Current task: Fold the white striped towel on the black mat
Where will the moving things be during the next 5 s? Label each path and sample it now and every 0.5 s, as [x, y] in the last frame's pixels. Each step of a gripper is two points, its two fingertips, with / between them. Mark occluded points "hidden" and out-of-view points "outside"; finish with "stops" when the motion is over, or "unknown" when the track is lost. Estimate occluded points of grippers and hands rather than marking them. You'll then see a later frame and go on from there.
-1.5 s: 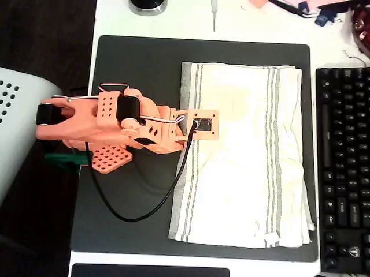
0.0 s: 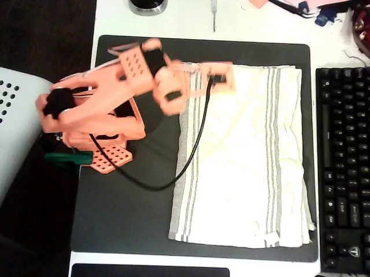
white striped towel: [240, 156] [240, 156] [240, 156] [240, 156] [240, 156] [238, 137] [237, 131] [237, 146] [236, 169] [235, 186] [234, 188]
orange robot gripper: [186, 99]/[190, 98] [204, 81]/[211, 78] [220, 67]/[230, 63] [229, 70]/[240, 65] [235, 72]/[241, 68] [232, 50]/[236, 48] [232, 50]/[235, 48] [234, 99]/[238, 99] [230, 180]/[233, 182] [216, 223]/[220, 226] [206, 220]/[222, 226]

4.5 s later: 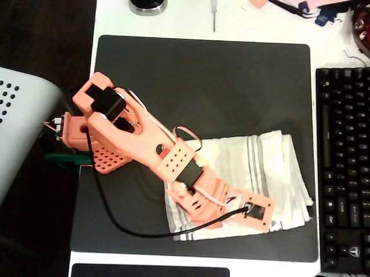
white striped towel: [235, 186] [234, 188] [234, 188] [234, 188] [234, 187] [238, 183] [250, 171] [253, 166] stops
orange robot gripper: [216, 223]/[220, 226] [206, 220]/[222, 226] [210, 187]/[224, 192] [220, 159]/[233, 164] [253, 154]/[263, 158] [266, 151]/[274, 153] [286, 142]/[292, 144] [289, 132]/[296, 134] [228, 136]/[235, 138] [182, 138]/[184, 139] [182, 141]/[185, 142]

